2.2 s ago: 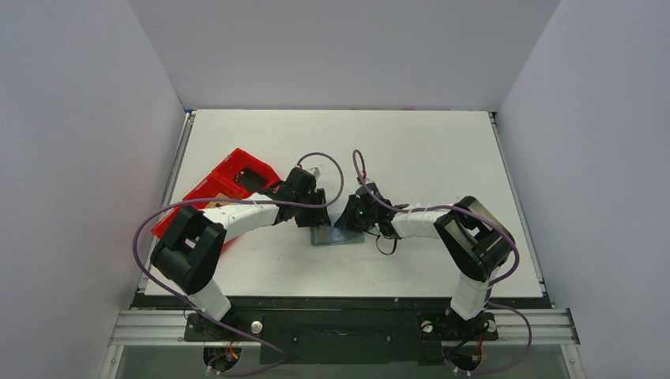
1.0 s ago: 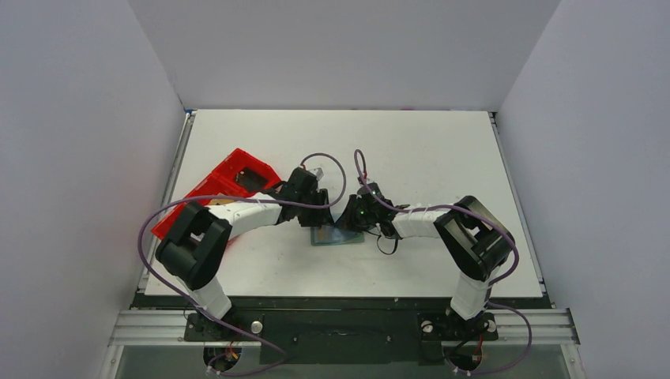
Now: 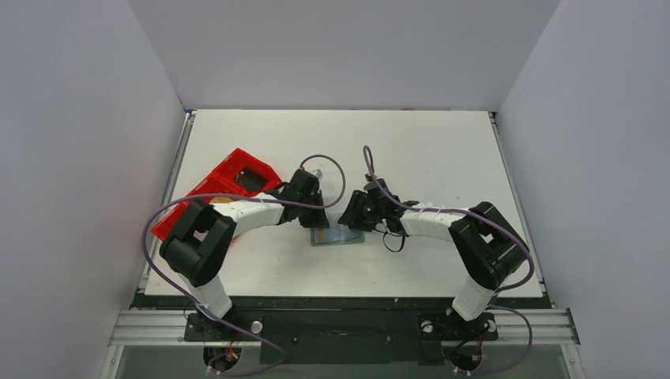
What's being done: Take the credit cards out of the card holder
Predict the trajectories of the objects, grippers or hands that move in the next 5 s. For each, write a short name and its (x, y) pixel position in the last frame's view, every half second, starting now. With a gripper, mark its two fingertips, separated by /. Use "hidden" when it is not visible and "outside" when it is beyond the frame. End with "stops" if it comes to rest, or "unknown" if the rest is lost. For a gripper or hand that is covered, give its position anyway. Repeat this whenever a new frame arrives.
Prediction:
gold credit card: (323, 230) (324, 230) (325, 229) (326, 229) (326, 229) (326, 228) (327, 227) (330, 226) (333, 225) stops
robot's left gripper: (329, 225)/(329, 225) (331, 225)/(337, 225) (343, 221)/(355, 220) (350, 225)/(363, 224) (333, 209)/(346, 207) (316, 220)/(320, 219) (317, 226)/(317, 226) (322, 223)/(323, 223) stops
robot's right gripper: (340, 221)/(347, 224) (350, 219)/(357, 221) (363, 217)/(370, 219) (373, 217)/(381, 220) (362, 218)/(370, 220) (335, 226)/(341, 227) (332, 223)/(338, 225) (333, 222)/(339, 225) (336, 222)/(340, 224) (340, 222)/(342, 224) (343, 221)/(344, 222)

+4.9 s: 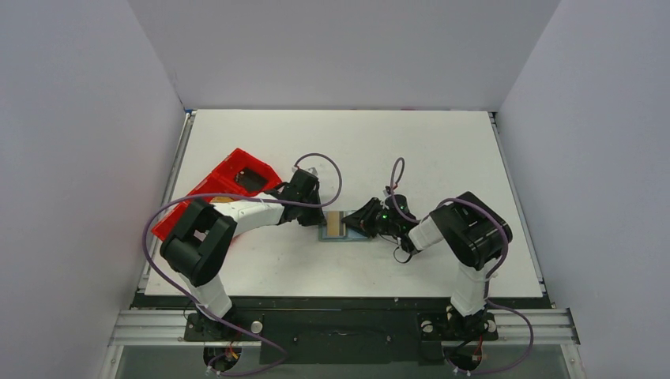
robot's right gripper: (342, 221)/(343, 222) (344, 221)/(344, 221) (344, 220)/(345, 220) (346, 220)/(347, 221) (347, 221)/(347, 221) (354, 223)/(354, 223) (356, 222)/(357, 223) (353, 222)/(354, 224) (350, 225)/(351, 226) stops

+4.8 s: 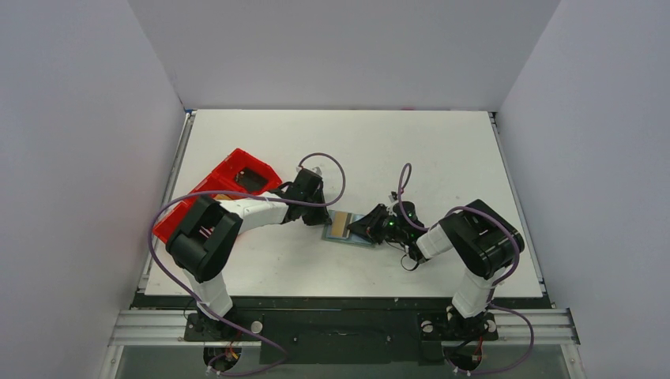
green card holder with clear sleeves: (350, 228) (352, 228) (352, 229) (348, 234) (344, 238) stops
gold credit card: (341, 224) (343, 223) (345, 224) (341, 230) (337, 237) (335, 241) (335, 241) (336, 241) (337, 241) (339, 241) (345, 240)
robot's left gripper: (330, 222)/(330, 222) (331, 222)/(331, 222) (331, 222)/(331, 222) (331, 222)/(331, 222) (321, 237)/(321, 237) (325, 242)/(326, 242) (329, 243)/(329, 243) (328, 241)/(328, 241) stops
robot's right gripper: (348, 227)/(348, 228) (349, 227)/(349, 227) (355, 228)/(355, 228) (359, 230)/(359, 230) (350, 239)/(350, 239) (345, 244)/(345, 244) (345, 244)/(345, 244) (347, 242)/(347, 242) (346, 240)/(348, 241) stops

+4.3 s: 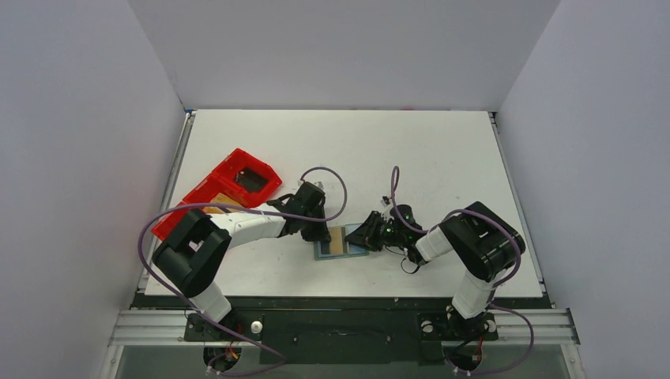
gold credit card: (337, 241) (343, 240) (349, 239) (356, 238) (357, 233) (354, 222) (351, 212) (350, 208) (350, 207) (326, 207) (249, 200)
robot's left gripper: (330, 238)/(330, 238) (330, 238)/(330, 238) (331, 237)/(331, 237) (331, 237)/(331, 237) (329, 228)/(333, 227) (330, 218)/(339, 215) (338, 215)/(346, 210) (345, 208)/(350, 203) (349, 205)/(349, 205) (328, 204)/(328, 204) (240, 199)/(240, 199)
robot's right gripper: (346, 239)/(347, 240) (350, 239)/(350, 239) (355, 238)/(355, 238) (364, 237)/(364, 237) (366, 231)/(366, 231) (363, 219)/(363, 219) (360, 209)/(360, 209) (359, 205)/(359, 205) (360, 207)/(360, 207) (363, 195)/(374, 205) (370, 206)/(383, 215)

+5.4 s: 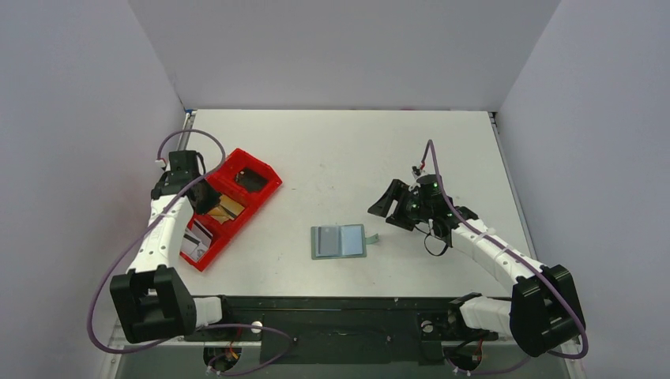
robot's left gripper: (216, 204)/(216, 204) (212, 204)/(212, 204) (214, 204)/(223, 197) (231, 193)/(241, 186) (273, 200)/(283, 196) (290, 214)/(300, 210) (296, 219)/(306, 215) (311, 232)/(321, 230) (317, 237)/(327, 235) (322, 237)/(331, 234) (327, 236)/(327, 236)
robot's right gripper: (369, 211)/(383, 219) (370, 211)/(383, 219) (369, 213)/(383, 221) (354, 218)/(370, 223) (329, 231)/(347, 232) (325, 239)/(341, 239) (331, 238)/(333, 238) stops

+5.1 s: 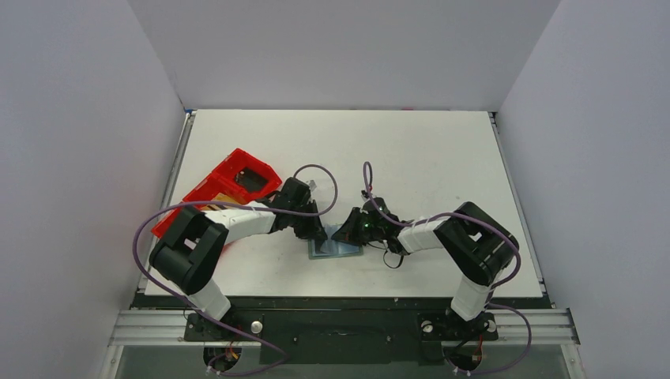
robot's left gripper: (327, 237)/(327, 237) (329, 238)/(329, 238) (340, 235)/(341, 235) (351, 238)/(360, 237) (357, 236)/(368, 234) (334, 214)/(345, 212) (317, 232)/(318, 232) (318, 236)/(318, 236) (324, 238)/(324, 238) stops
robot's right gripper: (333, 238)/(333, 238) (336, 220)/(345, 224) (353, 219)/(362, 223) (365, 217)/(374, 221) (374, 216)/(384, 220) (356, 226)/(367, 228) (330, 237)/(338, 240) (328, 234)/(336, 237) (330, 235)/(337, 238) (336, 233)/(342, 237) (342, 235)/(345, 239)

